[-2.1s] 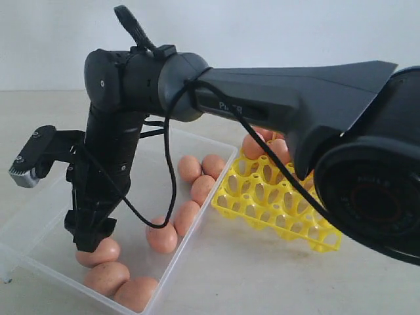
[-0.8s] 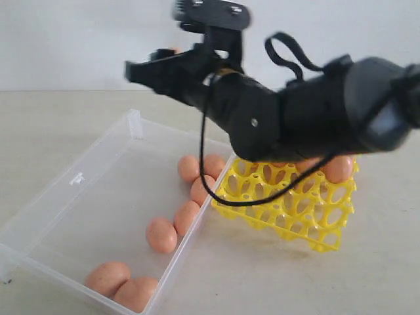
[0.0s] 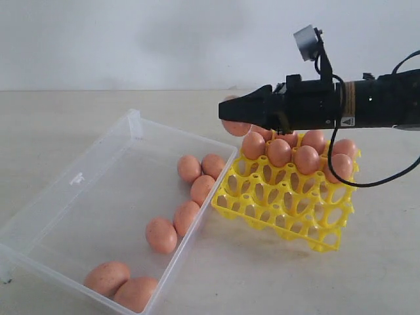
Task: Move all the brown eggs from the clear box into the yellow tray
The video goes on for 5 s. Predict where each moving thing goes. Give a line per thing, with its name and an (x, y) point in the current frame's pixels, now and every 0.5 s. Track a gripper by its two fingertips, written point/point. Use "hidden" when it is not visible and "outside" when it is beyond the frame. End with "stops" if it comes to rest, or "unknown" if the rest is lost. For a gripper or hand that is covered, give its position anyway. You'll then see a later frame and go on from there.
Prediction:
brown egg: (236, 118) (251, 130) (249, 141) (246, 153) (246, 160) (247, 163) stops
robot's right gripper: (219, 110)/(230, 112) (238, 134)/(256, 124) (240, 136)/(259, 127) (232, 158)/(248, 146) (232, 157)/(251, 144) (225, 150)/(246, 137) (178, 76)/(193, 65) (197, 95)/(197, 95) (129, 198)/(135, 194) (113, 221)/(152, 195) (129, 238)/(166, 213)

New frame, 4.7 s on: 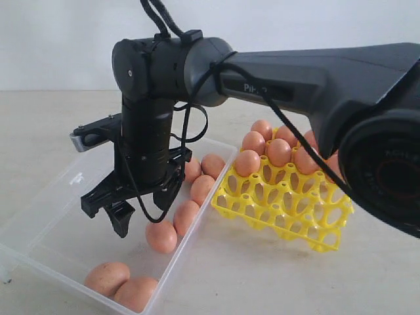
brown egg: (161, 235) (160, 238) (158, 241) (156, 243) (143, 229) (130, 215) (135, 215) (152, 222) (157, 224) (127, 176) (91, 121)
brown egg: (187, 219) (187, 219) (187, 219) (187, 219) (187, 219) (187, 219) (187, 219) (187, 219) (187, 219) (185, 223) (183, 229)
robot's right gripper: (119, 231)/(158, 206) (128, 238)/(167, 213) (131, 242)/(165, 223) (132, 249)/(158, 234) (110, 218)/(134, 202) (104, 216)/(133, 196) (110, 220)/(143, 201) (114, 221)/(149, 203) (136, 208)/(171, 190) (135, 226)/(163, 213) (69, 116)/(101, 109)

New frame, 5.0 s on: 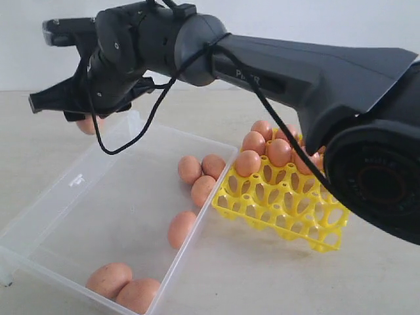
brown egg: (91, 121) (228, 89) (365, 57) (348, 96) (275, 152) (272, 157) (273, 167) (273, 171) stops
robot's right gripper: (69, 116)/(101, 109) (59, 91)/(94, 86) (366, 8)/(387, 28) (332, 74)/(346, 73) (254, 154)/(270, 141) (253, 158)/(269, 145) (249, 152)/(267, 137) (161, 59)/(167, 52) (169, 123)/(170, 123) (156, 176)/(186, 155) (172, 182)/(196, 168)

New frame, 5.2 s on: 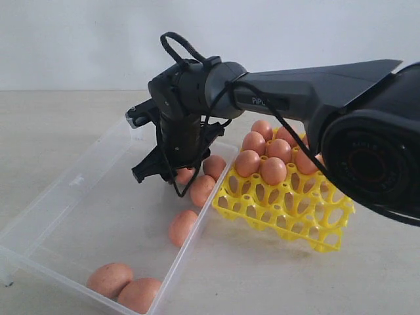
brown egg: (184, 171) (136, 86) (240, 108) (318, 133) (302, 161) (299, 164) (303, 174) (305, 180) stops
robot's right gripper: (171, 179)/(193, 165) (123, 95)/(154, 88) (348, 68)/(371, 83) (294, 149)/(311, 143) (290, 161)/(309, 152) (283, 165)/(302, 156) (278, 148)/(302, 143) (124, 70)/(125, 70) (141, 120)/(141, 120) (114, 251)/(119, 223) (102, 276)/(109, 240)

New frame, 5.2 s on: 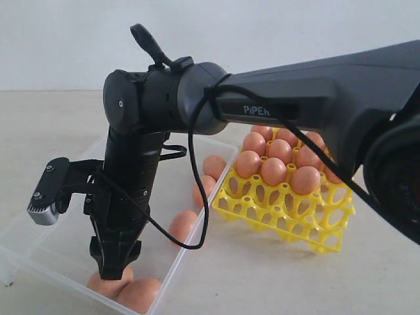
brown egg: (110, 280) (143, 203) (177, 125) (211, 47) (272, 105) (333, 162) (349, 167) (341, 174) (340, 173) (336, 186) (334, 190)
robot's right gripper: (106, 279)/(112, 244) (110, 289)/(116, 254) (102, 277)/(119, 248) (183, 39)/(211, 60) (321, 126)/(334, 129) (328, 176)/(348, 174) (332, 172)/(352, 161) (325, 180)/(345, 169) (323, 172)/(347, 162) (317, 161)/(339, 155) (210, 135)/(210, 135)

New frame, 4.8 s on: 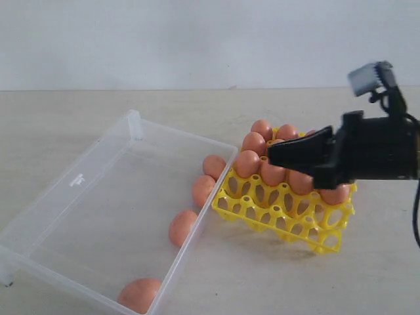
brown egg: (247, 163) (247, 163) (247, 163) (247, 163) (247, 163) (247, 163) (255, 168) stops
brown egg: (273, 171) (273, 171) (273, 171) (273, 171) (273, 171) (274, 171) (283, 174) (283, 174) (283, 174) hidden hidden
brown egg: (302, 179) (302, 179) (302, 179) (302, 179) (302, 179) (303, 180) (312, 179) (312, 179) (312, 179) hidden hidden
brown egg: (334, 190) (334, 190) (334, 190) (334, 190) (334, 190) (335, 190) (346, 186) stops
brown egg: (183, 229) (183, 229) (183, 229) (183, 229) (183, 229) (188, 228) (199, 215) (242, 152) (275, 107) (266, 135) (257, 163)
brown egg: (139, 295) (139, 295) (139, 295) (139, 295) (139, 295) (142, 296) (174, 302) (171, 305) stops
brown egg: (204, 191) (204, 191) (204, 191) (204, 191) (204, 191) hidden (218, 195) stops
brown egg: (215, 167) (215, 167) (215, 167) (215, 167) (215, 167) (217, 169) (225, 173) stops
clear plastic box: (118, 217) (118, 217) (118, 217) (118, 217) (118, 217) (120, 218) (134, 230) stops
yellow egg tray: (287, 192) (287, 192) (287, 192) (287, 192) (287, 192) (289, 192) (300, 195) stops
robot's right gripper: (273, 153)/(273, 153) (211, 83)/(211, 83) (144, 188)/(162, 171) (156, 217)/(186, 192) (154, 220)/(187, 198) (168, 235)/(199, 208) (194, 236)/(213, 213) (159, 124)/(190, 116) (247, 142)/(260, 135) (232, 181)/(244, 167) (242, 184)/(255, 170)

